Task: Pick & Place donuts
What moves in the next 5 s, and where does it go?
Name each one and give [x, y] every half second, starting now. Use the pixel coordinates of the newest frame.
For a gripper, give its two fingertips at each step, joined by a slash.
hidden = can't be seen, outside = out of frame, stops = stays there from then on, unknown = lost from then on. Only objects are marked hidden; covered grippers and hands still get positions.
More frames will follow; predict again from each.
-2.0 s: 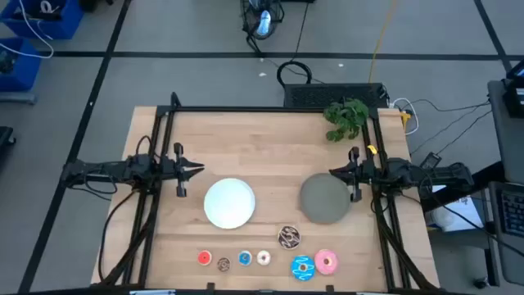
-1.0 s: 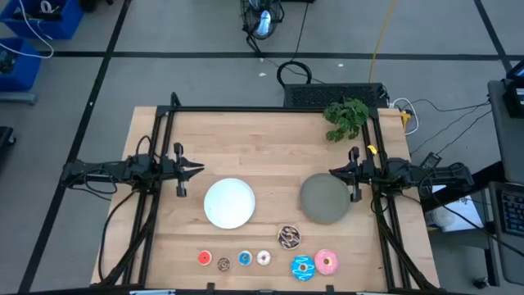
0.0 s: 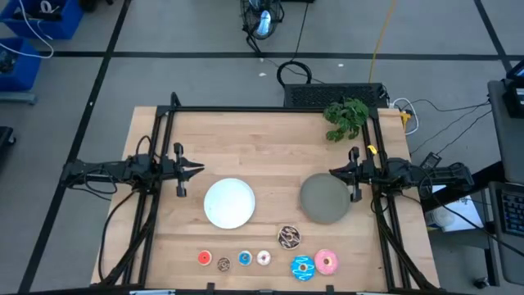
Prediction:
robot's left gripper: [205, 165]/[205, 168] [205, 165]/[205, 168] [205, 165]/[205, 168] [205, 165]/[205, 168] [205, 165]/[205, 168] [205, 165]/[205, 168] [205, 165]/[205, 168] [205, 165]/[205, 168] [201, 158]/[201, 160] stops
robot's right gripper: [328, 172]/[328, 172] [328, 172]/[328, 172] [328, 172]/[328, 172] [328, 172]/[328, 172] [328, 172]/[328, 172] [328, 172]/[328, 172] [328, 172]/[328, 172] [328, 172]/[328, 172] [337, 167]/[337, 167] [320, 186]/[320, 186] [327, 223]/[327, 223]

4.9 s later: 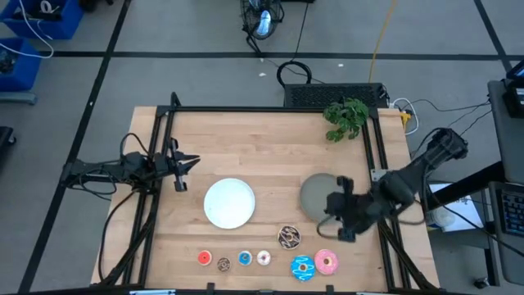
pink frosted donut: [326, 261] [326, 261] hidden hidden hidden hidden hidden hidden hidden hidden [332, 247]
robot's right gripper: [325, 214]/[325, 214] [335, 240]/[335, 240] [332, 252]/[332, 252] [329, 255]/[329, 255] [324, 258]/[324, 248] [320, 260]/[321, 245] [324, 257]/[325, 243] [328, 261]/[329, 247] [330, 259]/[332, 247] [330, 254]/[330, 252] [335, 244]/[335, 244]

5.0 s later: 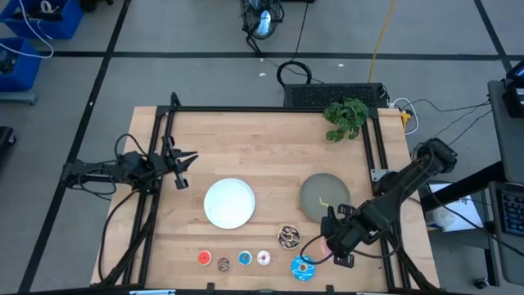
pink frosted donut: [332, 247] [332, 243] [326, 216] [320, 190] stops
robot's right gripper: [335, 244]/[335, 244] [336, 240]/[336, 240] [333, 236]/[334, 235] [325, 187]/[325, 186] [320, 184]/[320, 184] [324, 188]/[324, 187] [322, 187]/[323, 185] [324, 183]/[327, 174] [313, 200]/[313, 198] [309, 233]/[309, 233] [303, 243]/[303, 243]

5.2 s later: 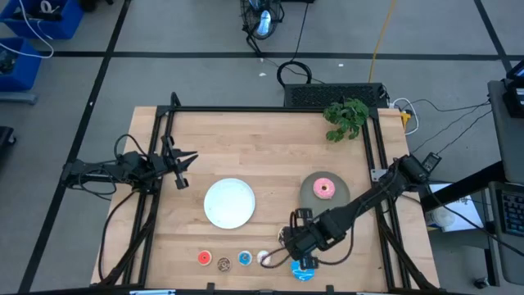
large chocolate striped donut: [289, 238] hidden hidden [289, 238] [289, 238] [289, 238] [289, 238] [293, 230] [298, 224] [303, 220] hidden
robot's right gripper: [294, 242]/[294, 242] [277, 227]/[277, 227] [277, 235]/[275, 227] [282, 236]/[280, 220] [285, 237]/[283, 222] [286, 238]/[284, 224] [289, 236]/[286, 222] [290, 225]/[290, 224] [296, 219]/[296, 218] [299, 216]/[299, 215] [313, 206]/[313, 204]

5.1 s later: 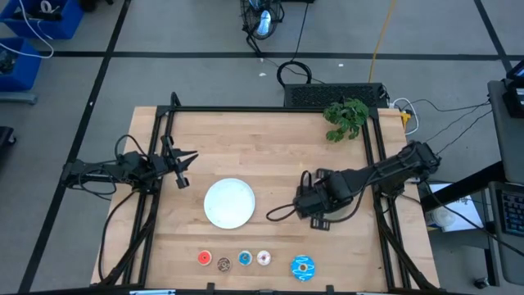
large chocolate striped donut: hidden [343, 199] [342, 202] [341, 203] [340, 205] [339, 206] [335, 206] [334, 207] [330, 209] [337, 205] [338, 204]
robot's right gripper: [316, 202]/[316, 201] [334, 198]/[335, 197] [340, 198]/[340, 197] [341, 203]/[341, 202] [340, 201]/[341, 200] [338, 204]/[342, 195] [332, 204]/[336, 194] [331, 203]/[336, 187] [328, 209]/[332, 193] [327, 202]/[331, 187] [330, 213]/[336, 199]

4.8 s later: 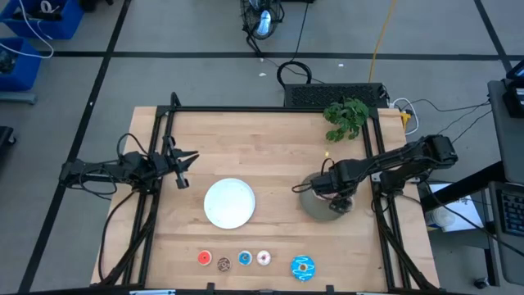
large chocolate striped donut: [342, 202] [333, 205] [330, 204] [329, 204] hidden hidden hidden [329, 203] [329, 203] [329, 203] hidden
robot's right gripper: [341, 201]/[348, 187] [329, 213]/[335, 199] [339, 198]/[346, 183] [331, 200]/[334, 184] [327, 202]/[329, 185] [327, 202]/[329, 187] [329, 200]/[330, 197] [333, 206]/[333, 205] [331, 203]/[331, 199] [329, 202]/[331, 190] [329, 197]/[332, 185]

